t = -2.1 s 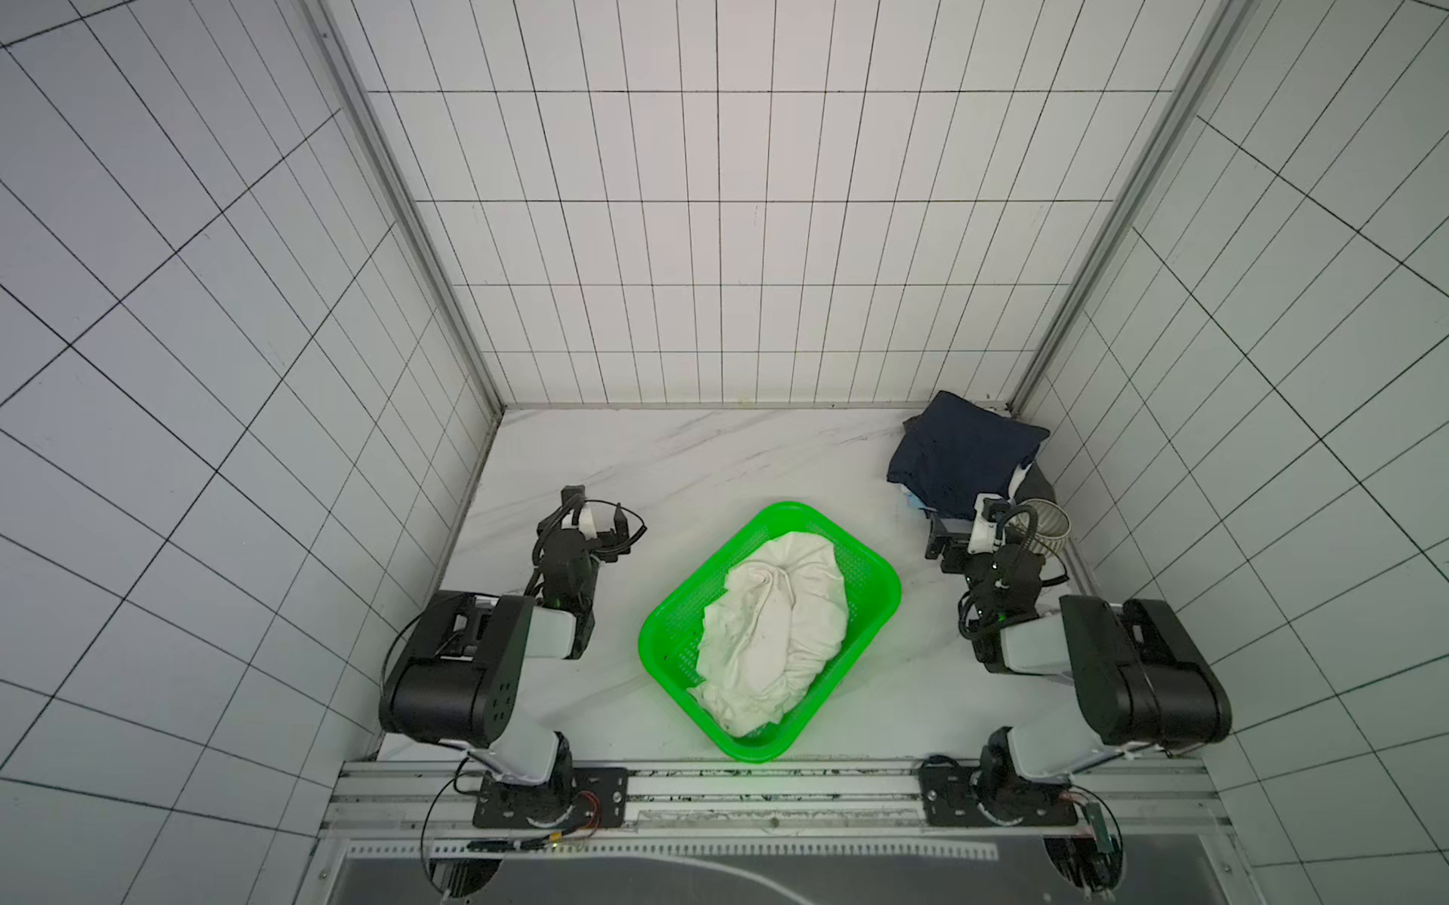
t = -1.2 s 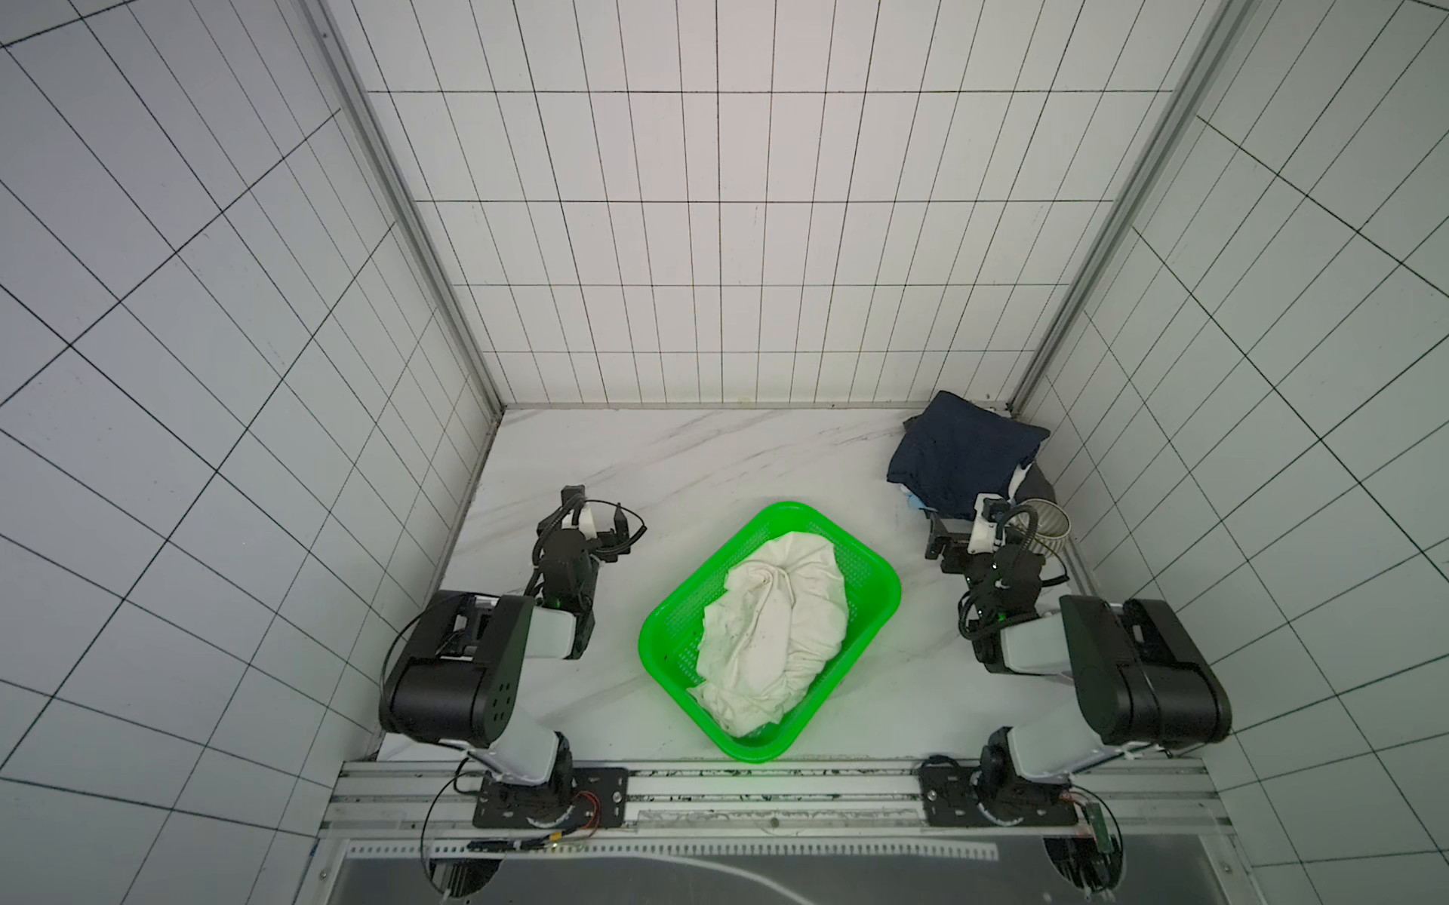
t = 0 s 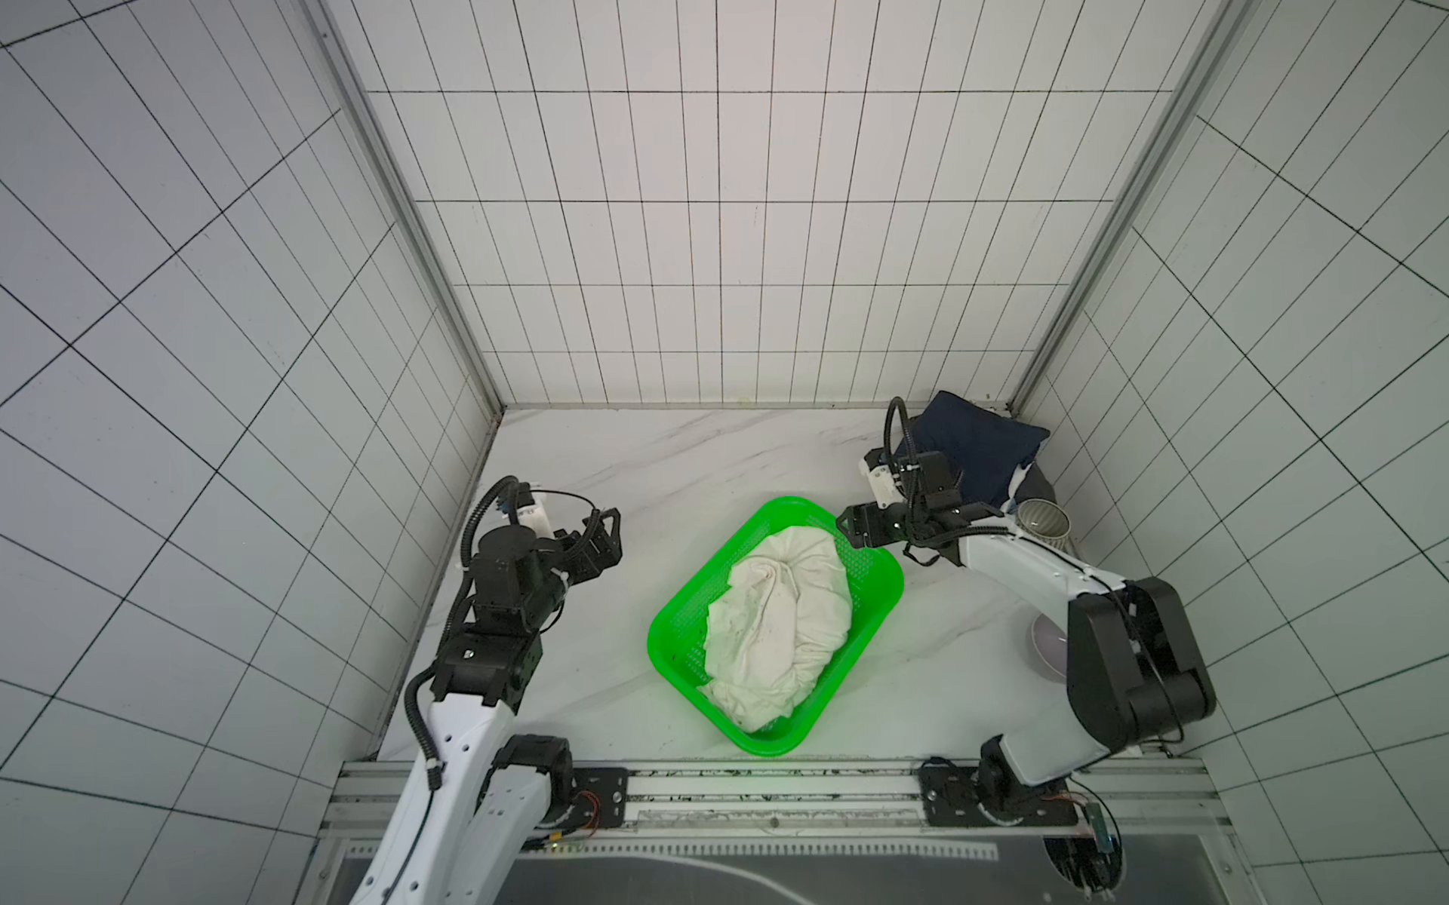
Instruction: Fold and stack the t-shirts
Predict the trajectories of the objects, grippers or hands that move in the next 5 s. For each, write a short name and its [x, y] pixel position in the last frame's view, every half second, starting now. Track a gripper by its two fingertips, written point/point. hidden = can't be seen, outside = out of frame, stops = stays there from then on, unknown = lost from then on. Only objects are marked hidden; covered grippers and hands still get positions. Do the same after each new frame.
green plastic basket: [777, 622] [760, 591] [743, 560] [727, 529] [673, 494] [623, 462] [618, 460] [573, 457] [520, 456] stops
white printed t-shirt: [777, 627] [761, 598] [745, 569] [729, 541] [676, 502] [627, 466] [622, 460] [581, 456] [528, 454] [523, 455] [542, 462]
robot's left gripper: [566, 532]/[615, 512] [617, 533]/[665, 527] [698, 559]/[720, 569] [655, 515]/[659, 516] [557, 472]/[564, 472] [584, 444]/[625, 442] [684, 474]/[708, 477] [621, 487]/[627, 489] [572, 489]/[578, 491] [547, 443]/[599, 449] [521, 454]/[551, 444]
robot's right gripper: [839, 521]/[874, 512] [835, 540]/[862, 530] [839, 501]/[880, 489] [877, 479]/[923, 474] [888, 482]/[934, 481] [886, 480]/[932, 479] [895, 474]/[943, 471] [905, 475]/[955, 475] stops

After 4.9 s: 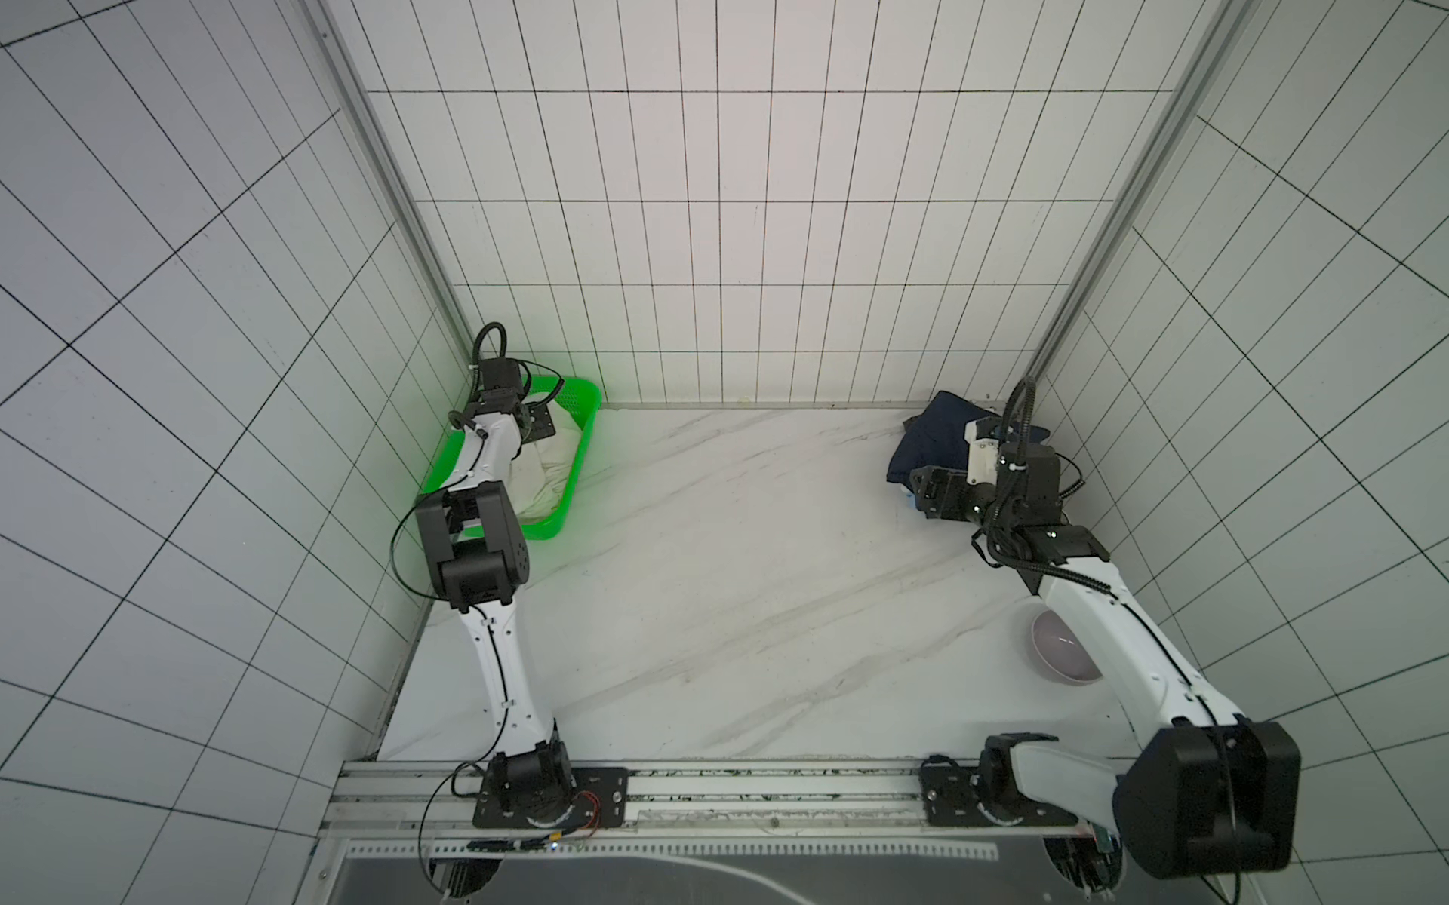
white printed t-shirt: [528, 459] [600, 471] [671, 482] [726, 494] [714, 509] [703, 521] [705, 510] [743, 462] [774, 477] [737, 544] [754, 559]
robot's left gripper: [500, 437]/[542, 425] [534, 441]/[536, 440] [643, 301]/[645, 301] [660, 445]/[696, 436] [645, 525]/[696, 521] [675, 503]/[706, 507] [664, 463]/[666, 463] [618, 345]/[620, 345] [609, 417]/[612, 416] [611, 491]/[637, 481] [738, 569]/[771, 577]
robot's right gripper: [915, 472]/[965, 477] [916, 472]/[966, 475] [913, 464]/[959, 465] [856, 520]/[894, 518] [782, 602]/[813, 594] [743, 538]/[770, 531] [762, 519]/[762, 519] [907, 385]/[907, 385] [918, 426]/[919, 426] [761, 575]/[775, 569] [854, 512]/[883, 515]

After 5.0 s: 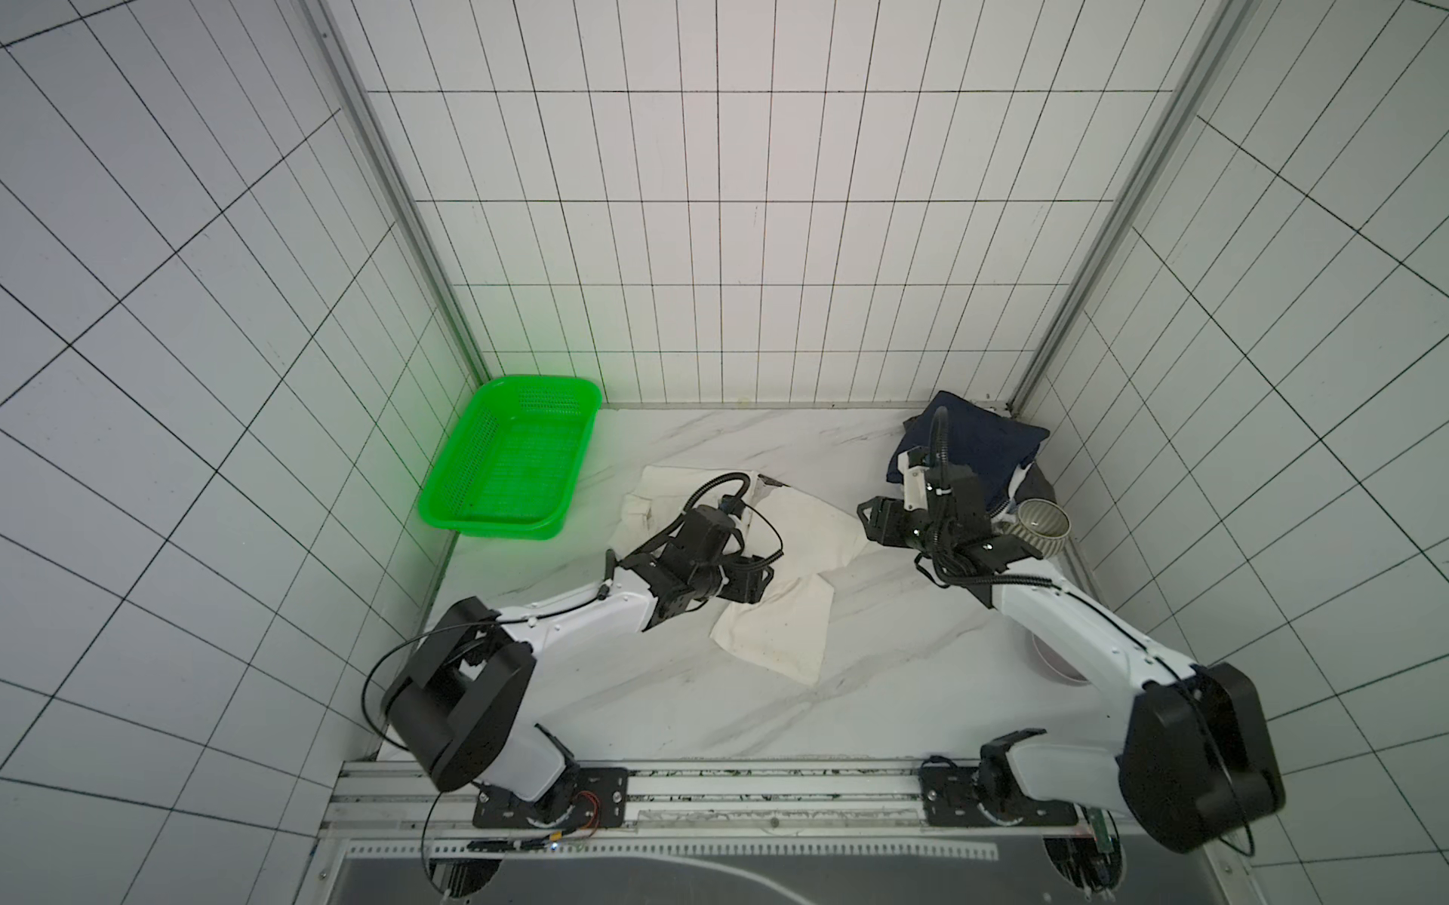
white printed t-shirt: [754, 559] [755, 532] [758, 451] [790, 374] [748, 405] [770, 388] [769, 477] [765, 573] [765, 579] stops
robot's left gripper: [736, 566]/[770, 573] [742, 587]/[743, 588] [706, 435]/[707, 435] [654, 261]/[656, 262] [632, 296]/[634, 296] [652, 310]/[653, 311] [650, 553]/[693, 569] [644, 500]/[675, 498] [614, 520]/[633, 513] [607, 521]/[629, 512] [651, 457]/[676, 449]
robot's right gripper: [857, 508]/[885, 510] [853, 531]/[878, 534] [875, 433]/[875, 433] [948, 233]/[948, 233] [888, 308]/[889, 309] [904, 306]/[904, 306] [901, 577]/[908, 579] [864, 537]/[881, 540] [860, 535]/[876, 539] [874, 570]/[888, 575] [869, 573]/[884, 577]

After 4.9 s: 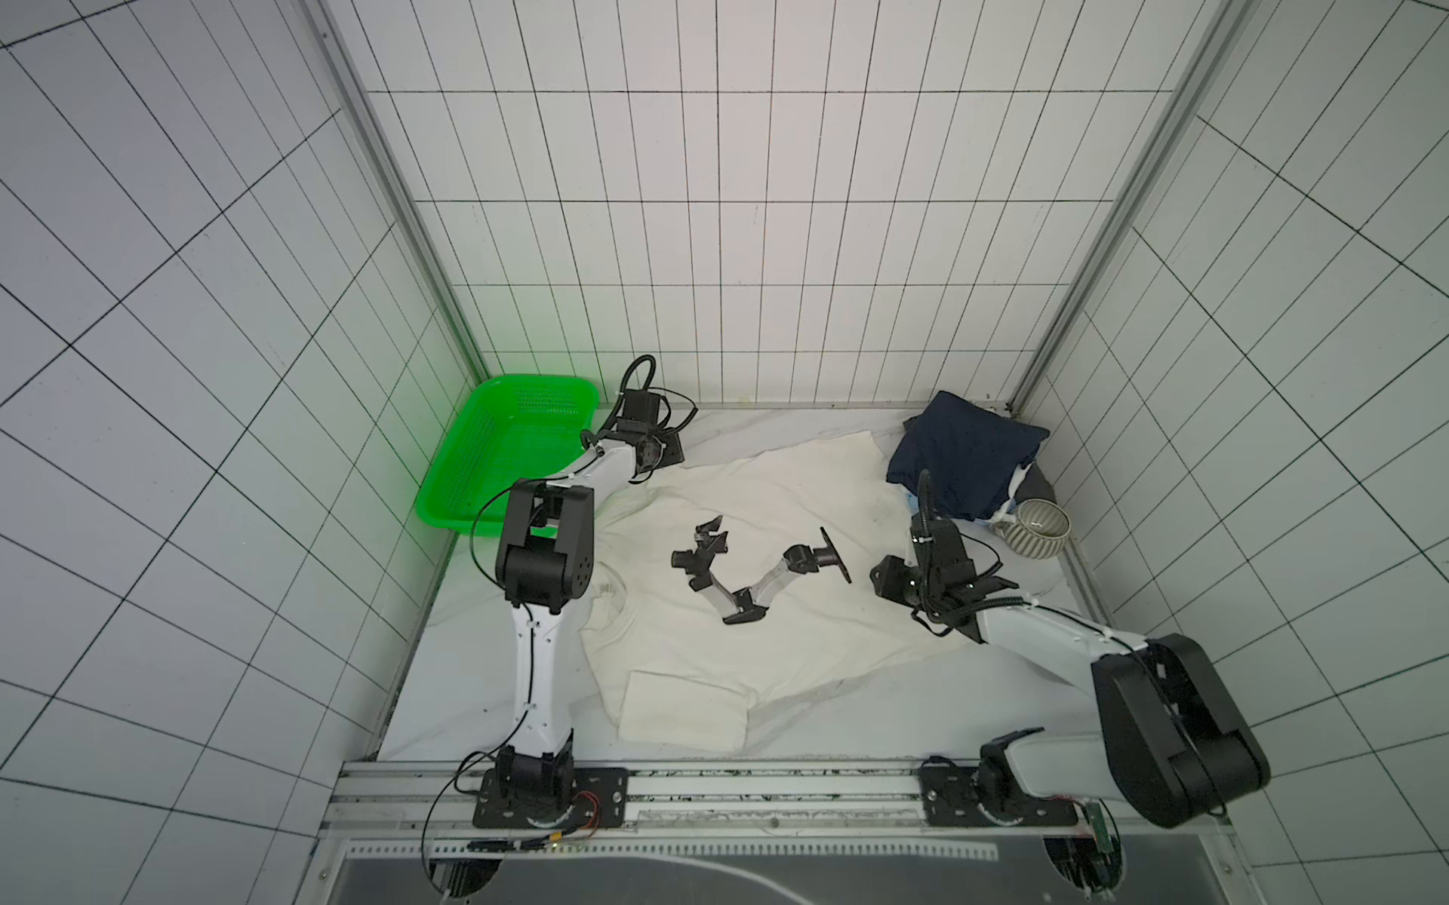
robot's left gripper: [655, 454]/[679, 447] [658, 451]/[659, 451] [645, 404]/[666, 396] [649, 451]/[668, 445] [662, 451]/[663, 451] [693, 391]/[719, 388] [643, 464]/[689, 457] [614, 497]/[659, 486] [603, 489]/[646, 474] [604, 488]/[647, 472] [661, 446]/[700, 433]
robot's right gripper: [869, 572]/[884, 577] [868, 573]/[883, 577] [863, 575]/[879, 579] [860, 567]/[875, 571] [861, 570]/[876, 573] [860, 571]/[875, 574] [845, 499]/[860, 501] [820, 471]/[831, 472] [863, 477]/[872, 479] [866, 460]/[878, 463] [846, 570]/[858, 572]

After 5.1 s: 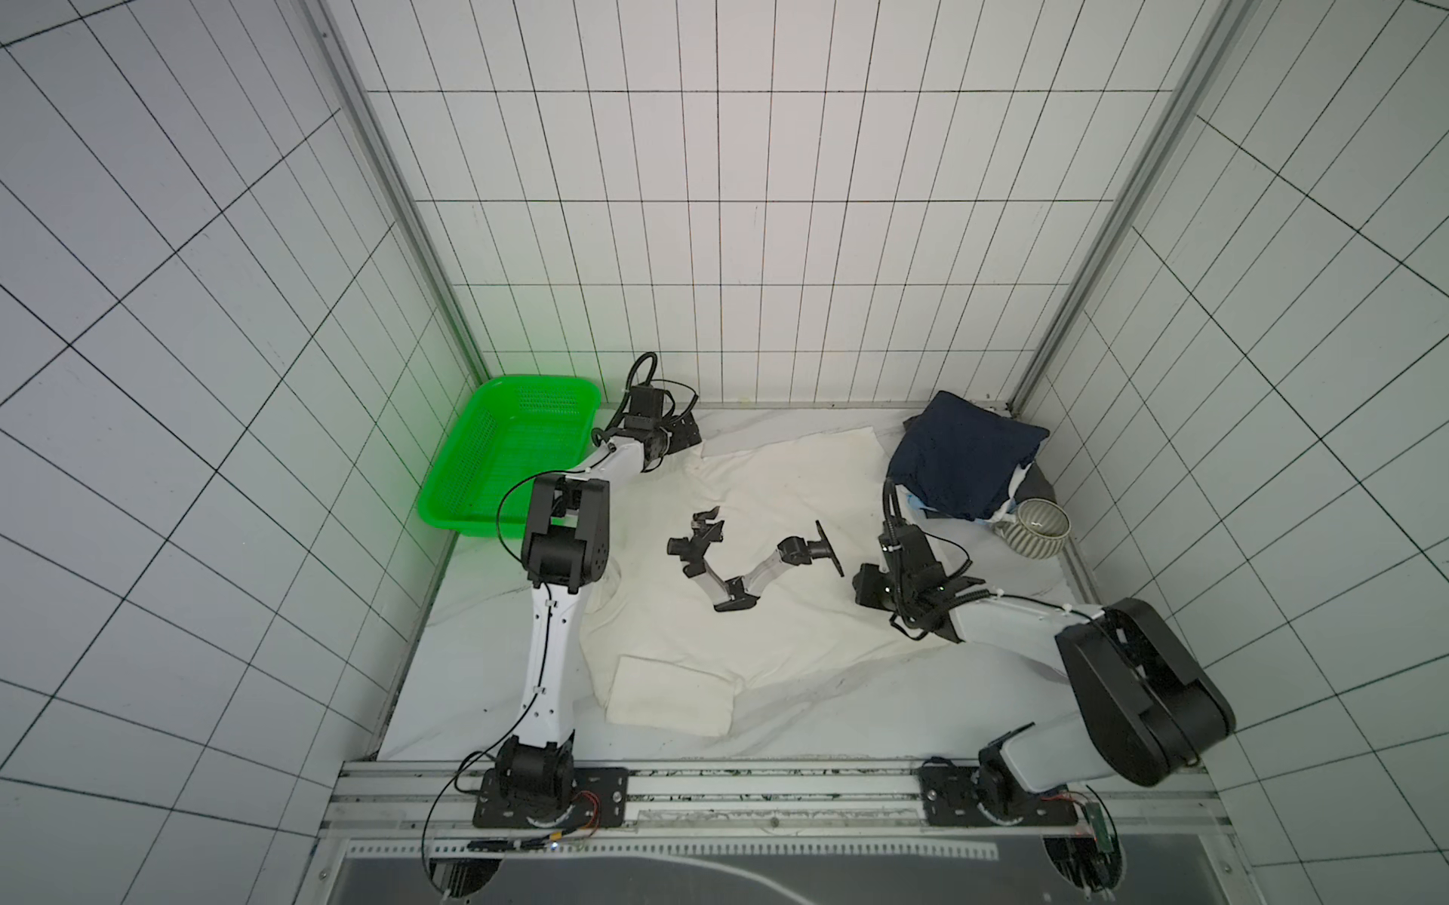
white printed t-shirt: [756, 572] [756, 575] [756, 575] [756, 575] [756, 575] [757, 574] [758, 567] [758, 550] stops
robot's left gripper: [660, 443]/[698, 428] [656, 438]/[692, 420] [626, 505]/[677, 492] [631, 654]/[673, 646] [608, 713]/[642, 702] [633, 706]/[634, 706] [638, 635]/[639, 634] [629, 566]/[630, 566] [624, 560]/[625, 560] [594, 556]/[595, 555] [603, 559]/[604, 559]
robot's right gripper: [851, 580]/[864, 583] [858, 609]/[874, 614] [914, 621]/[944, 639] [949, 636]/[981, 665] [936, 640]/[970, 668] [936, 635]/[966, 659] [948, 629]/[959, 637] [940, 610]/[957, 620] [935, 636]/[958, 652] [922, 643]/[948, 663] [911, 652]/[923, 661]

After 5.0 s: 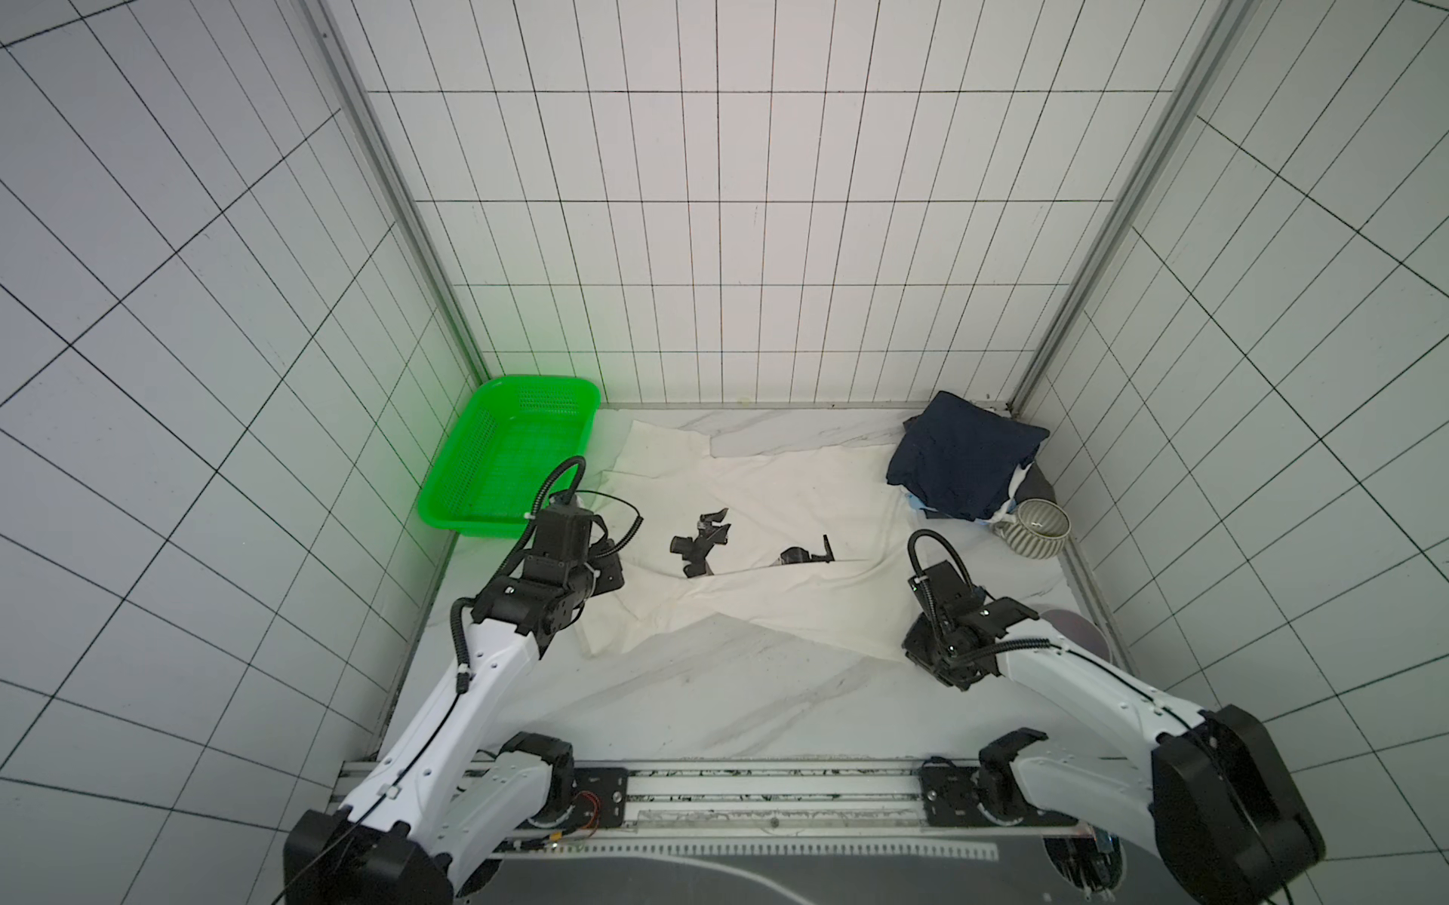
robot's left gripper: [603, 560]/[604, 559] [606, 559]/[608, 559] [621, 573]/[622, 572] [632, 521]/[634, 521] [631, 498]/[647, 497] [649, 565]/[663, 562] [626, 585]/[634, 582] [584, 595]/[585, 595] [645, 544]/[661, 540] [651, 555]/[665, 552] [630, 551]/[642, 548]
robot's right gripper: [911, 652]/[924, 662] [938, 641]/[938, 641] [968, 623]/[969, 623] [922, 538]/[923, 539] [921, 521]/[927, 522] [825, 557]/[850, 557] [853, 583]/[870, 585] [867, 621]/[881, 624] [908, 578]/[933, 584] [922, 576]/[925, 577] [921, 519]/[946, 523]

